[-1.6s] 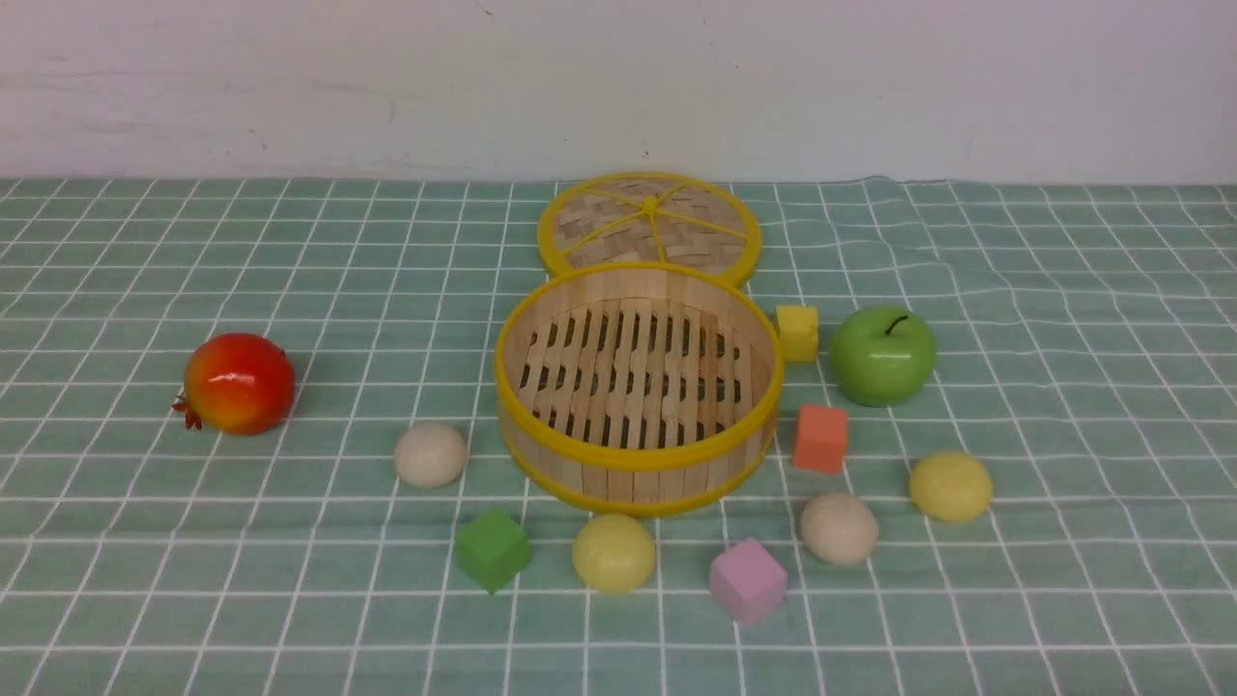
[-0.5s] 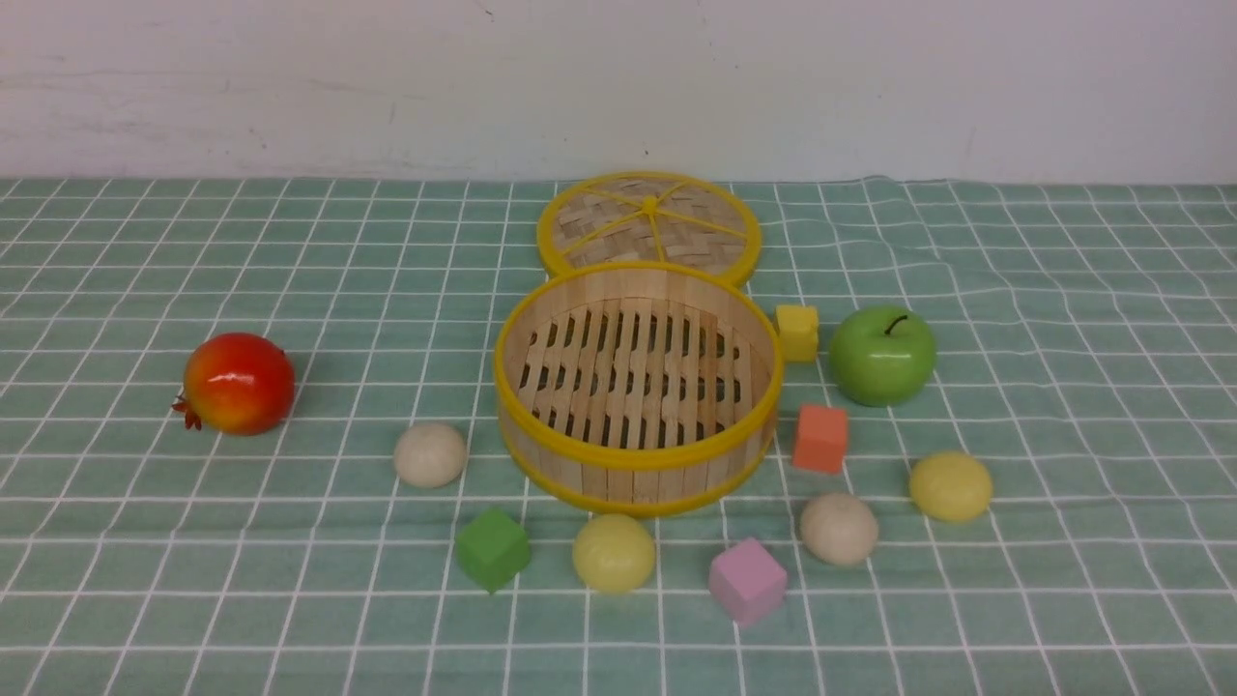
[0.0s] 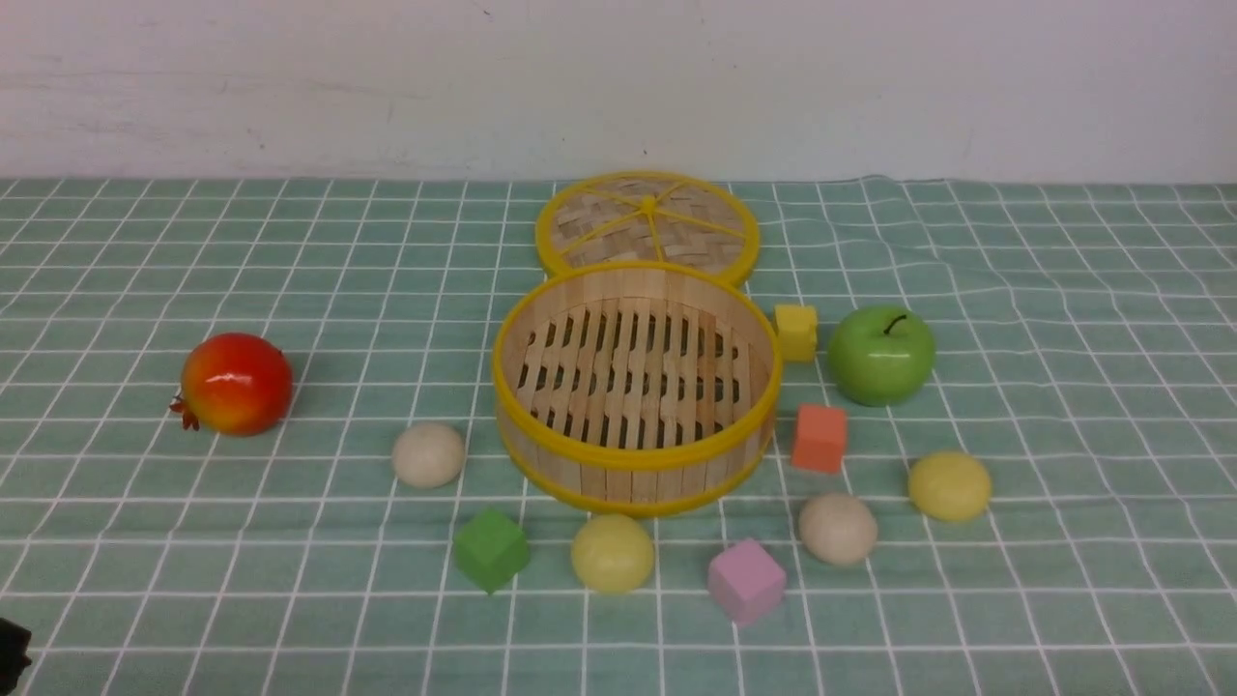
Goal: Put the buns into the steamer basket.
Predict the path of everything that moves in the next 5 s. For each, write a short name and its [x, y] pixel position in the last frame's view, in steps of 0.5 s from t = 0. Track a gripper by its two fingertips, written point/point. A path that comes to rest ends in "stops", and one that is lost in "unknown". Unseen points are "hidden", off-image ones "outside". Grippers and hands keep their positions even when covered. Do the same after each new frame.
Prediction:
white bun: [429, 454] [429, 454] [429, 454] [429, 454] [429, 454] [427, 455] [482, 394] [567, 326] [566, 362] hidden hidden
robot's left gripper: outside [73, 590]/[121, 569] [394, 469]/[403, 469] [427, 426]/[445, 427] [419, 421]/[456, 424] [427, 425]/[456, 428] [438, 397]/[438, 397] [590, 297]/[591, 297] [551, 293]/[614, 310] [607, 518]/[622, 523] [622, 511]/[664, 526]

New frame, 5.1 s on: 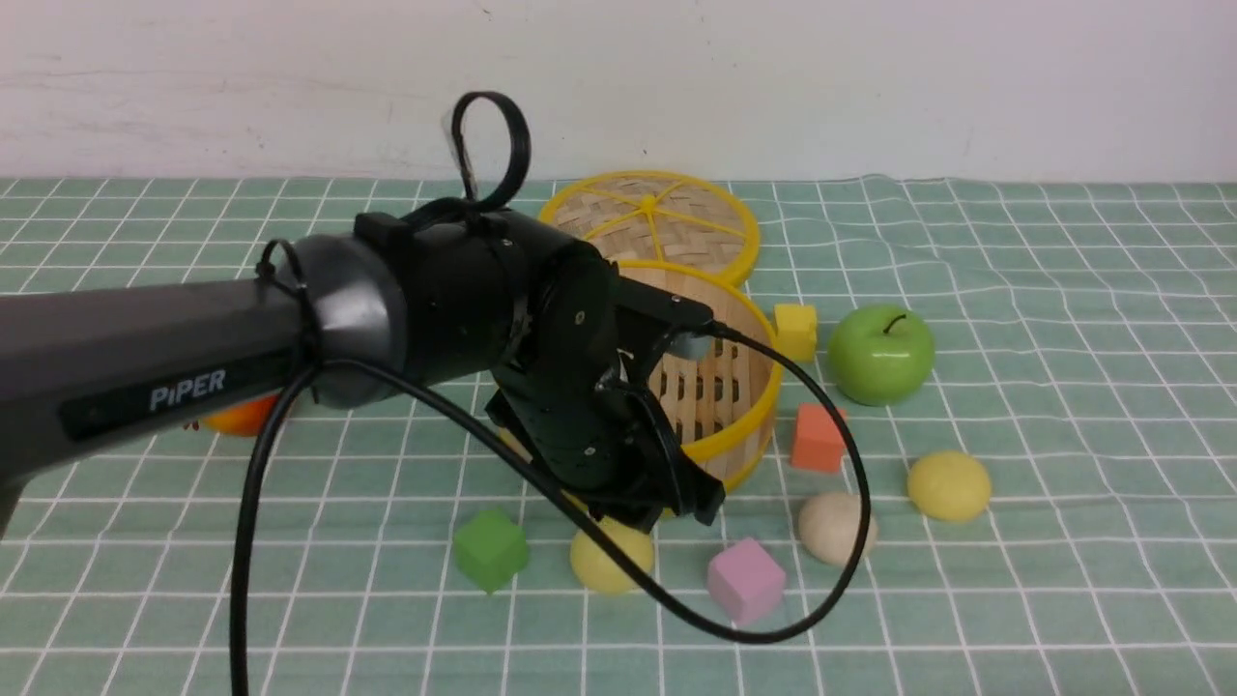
yellow bun: [613, 553] [613, 554] [616, 521] [625, 436] [626, 402] [625, 420] stops
robot's left gripper: [627, 497]/[672, 513] [618, 531]/[661, 549] [635, 540]/[645, 544] [661, 389]/[661, 389] [645, 388]/[648, 389] [611, 323]/[687, 349] [434, 287]/[447, 290] [268, 593]/[268, 593] stops
robot's right gripper: outside outside outside outside outside outside outside outside outside outside [1029, 557]/[1033, 556]

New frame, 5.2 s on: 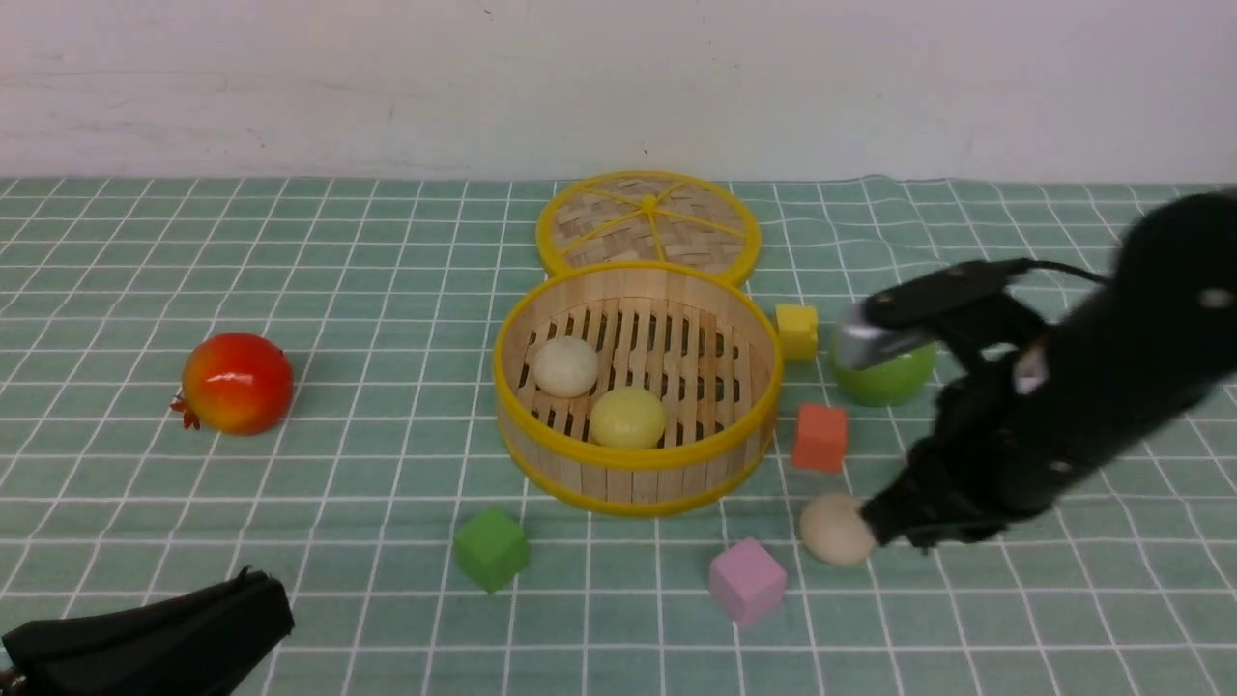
white bun: [837, 528] [836, 529] [835, 530] [778, 457] [721, 384] [707, 375] [704, 383] stops
yellow bun: hidden hidden [949, 485] [949, 485] [949, 485] [949, 485] [949, 485] [949, 485] [947, 484] [949, 414] [749, 335]
robot's right gripper: [904, 531]/[909, 528] [807, 517]/[848, 498] [805, 523]/[823, 514] [845, 465]/[847, 464] [717, 352]/[720, 351] [695, 381]/[711, 371] [826, 309]/[890, 279] [934, 454]/[975, 452] [906, 463]/[946, 459] [947, 414]/[950, 413] [688, 248]/[691, 248]

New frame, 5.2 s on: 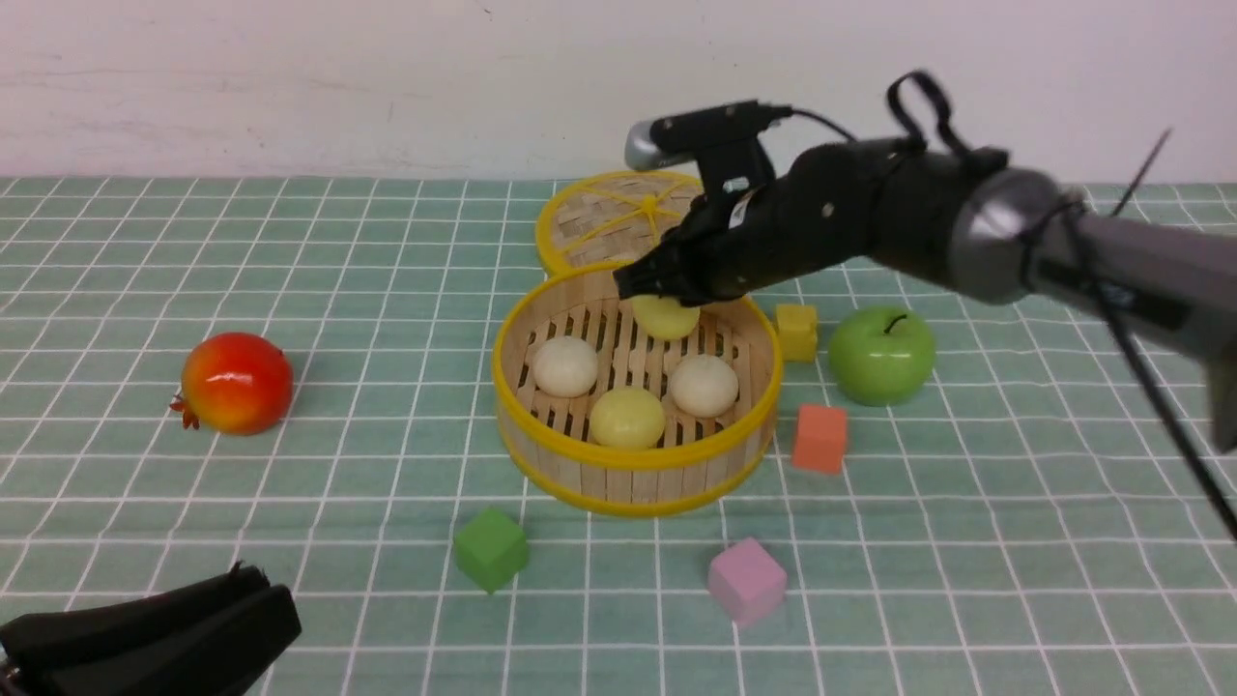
yellow bun: [665, 309] [646, 338] stops
robot's left gripper: [266, 585]/[287, 599] [266, 585]/[287, 599] [264, 584]/[289, 600] [264, 584]/[289, 600] [263, 584]/[289, 600] [263, 583]/[291, 601] [261, 582]/[292, 602] [187, 557]/[221, 569] outside stops
robot's right gripper: [652, 279]/[660, 276] [633, 264]/[697, 246] [973, 234]/[985, 230] [1100, 251]/[1100, 251] outside outside outside stops

